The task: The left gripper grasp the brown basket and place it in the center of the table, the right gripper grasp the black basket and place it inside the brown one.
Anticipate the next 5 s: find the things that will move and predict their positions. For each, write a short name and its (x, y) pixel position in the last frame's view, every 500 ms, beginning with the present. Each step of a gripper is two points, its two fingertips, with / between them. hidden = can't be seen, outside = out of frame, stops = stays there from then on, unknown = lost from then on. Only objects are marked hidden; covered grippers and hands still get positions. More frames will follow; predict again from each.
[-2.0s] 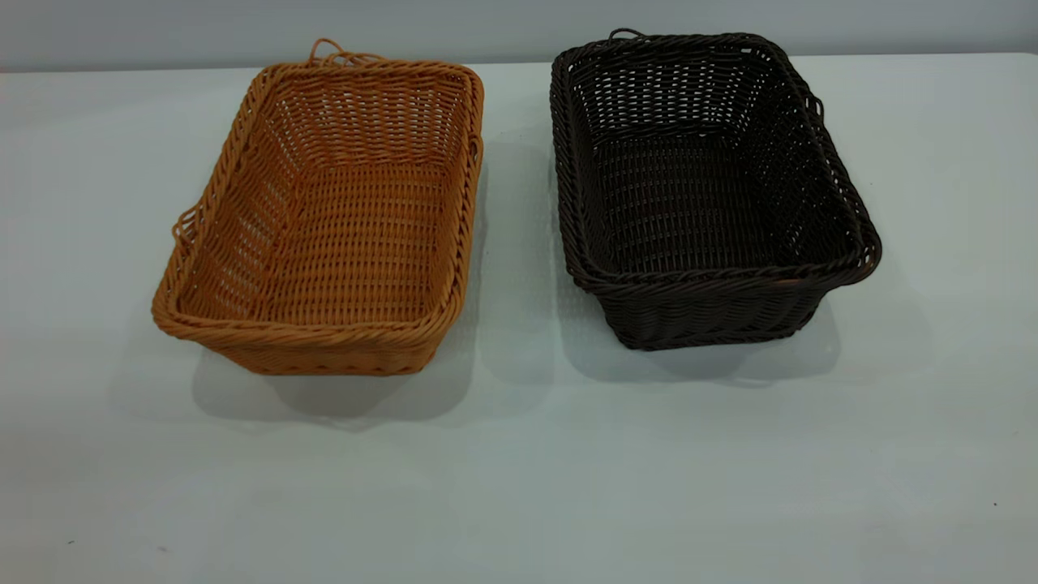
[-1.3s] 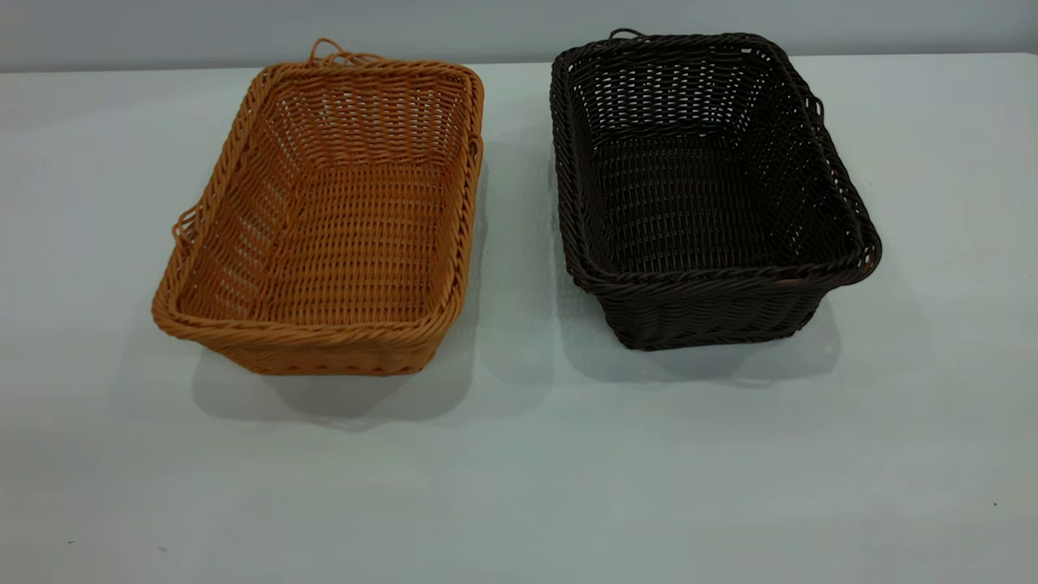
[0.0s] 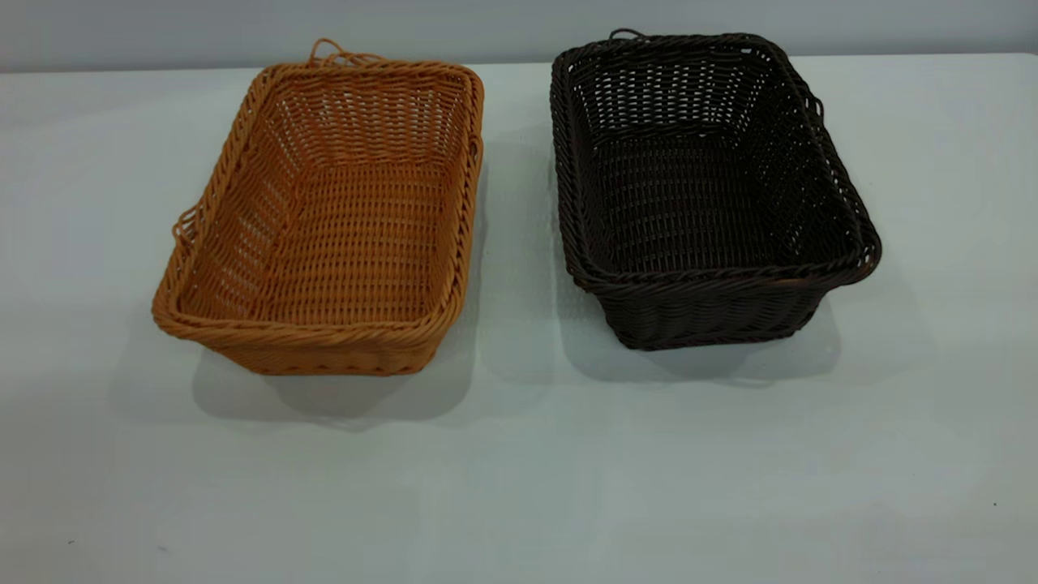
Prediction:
brown wicker basket: (329, 219) (329, 219) (329, 219) (329, 219) (329, 219) (329, 219) (329, 219) (328, 219) (325, 219) (322, 219) (311, 230)
black wicker basket: (706, 190) (706, 190) (706, 190) (706, 190) (706, 190) (706, 190) (707, 190) (704, 191) (700, 193) (695, 194) (740, 114)
robot's left gripper: outside outside outside outside outside outside (46, 102)/(117, 98) (174, 192)/(233, 191) (203, 218)/(256, 213) (227, 214)/(237, 213) (230, 212)/(238, 212)
robot's right gripper: outside outside (683, 239)/(761, 284) (600, 279)/(651, 355) (642, 254)/(676, 328) (708, 274)/(737, 341) (704, 314)/(733, 379) (704, 314)/(733, 379) (705, 330)/(735, 393) (712, 347)/(721, 368) (765, 252)/(769, 262)

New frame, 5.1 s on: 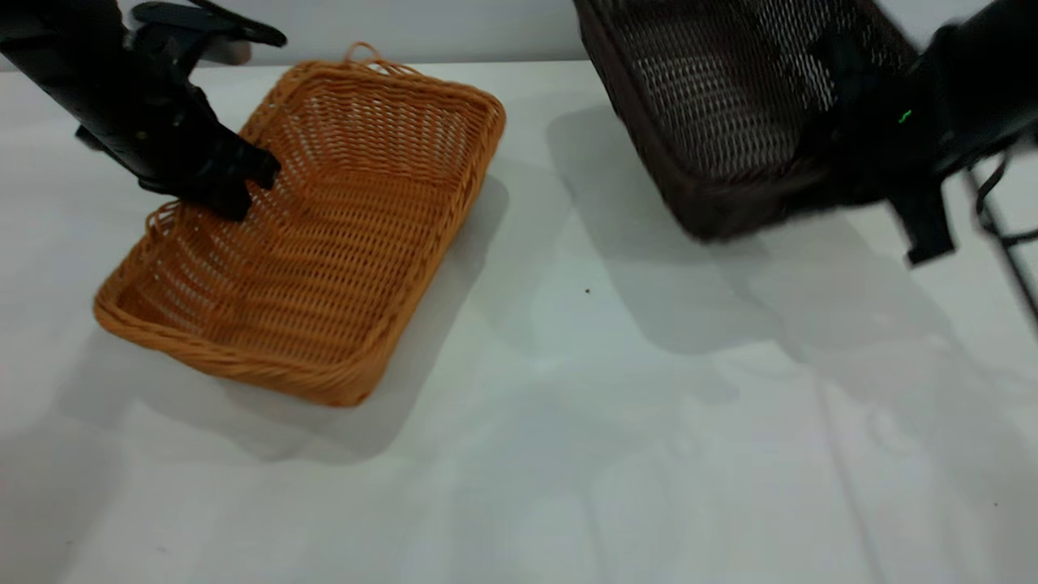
brown wicker basket: (308, 234) (398, 273) (420, 272) (443, 269) (460, 255) (462, 253) (462, 253) (462, 253) (464, 253) (472, 254) (480, 256)
black wicker basket: (754, 89) (738, 24) (751, 15) (763, 6) (770, 1) (770, 0) (670, 54) (545, 121) (453, 175) (466, 190) (480, 204)
robot's left gripper: (231, 208)/(239, 210) (374, 186)/(377, 194) (457, 180)/(457, 189) (462, 170)/(463, 189) (498, 95)/(504, 149) outside outside outside outside outside outside
robot's right gripper: (781, 201)/(786, 212) (814, 101)/(822, 113) (818, 13)/(825, 25) (822, 14)/(829, 25) outside outside (694, 79)/(704, 88) (643, 174)/(653, 178) (647, 209)/(658, 211) (649, 234)/(661, 236) (634, 190)/(702, 191)

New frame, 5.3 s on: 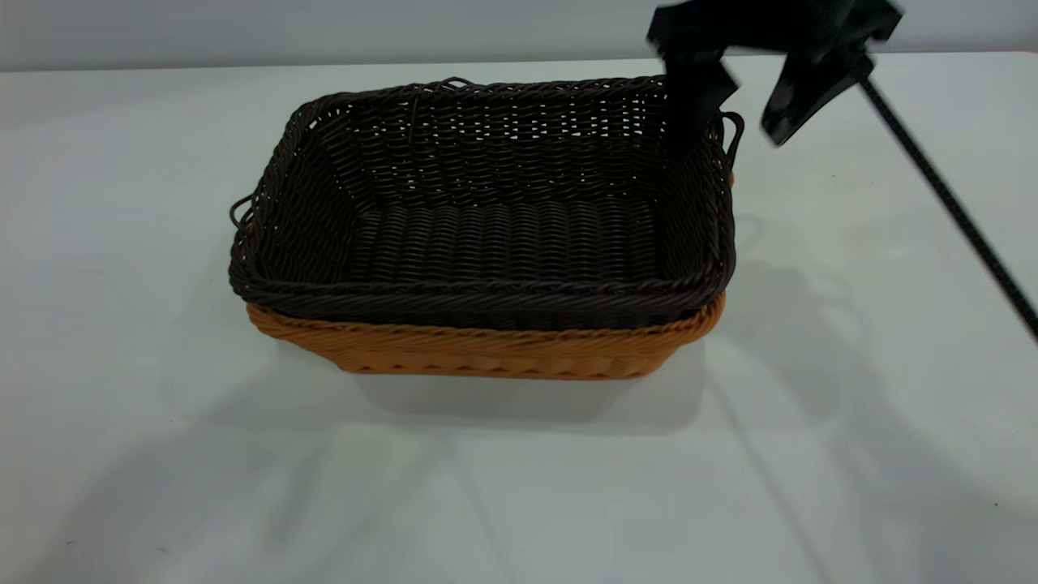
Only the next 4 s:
robot's right gripper: (683, 146)/(754, 135) outside outside outside outside outside outside outside outside

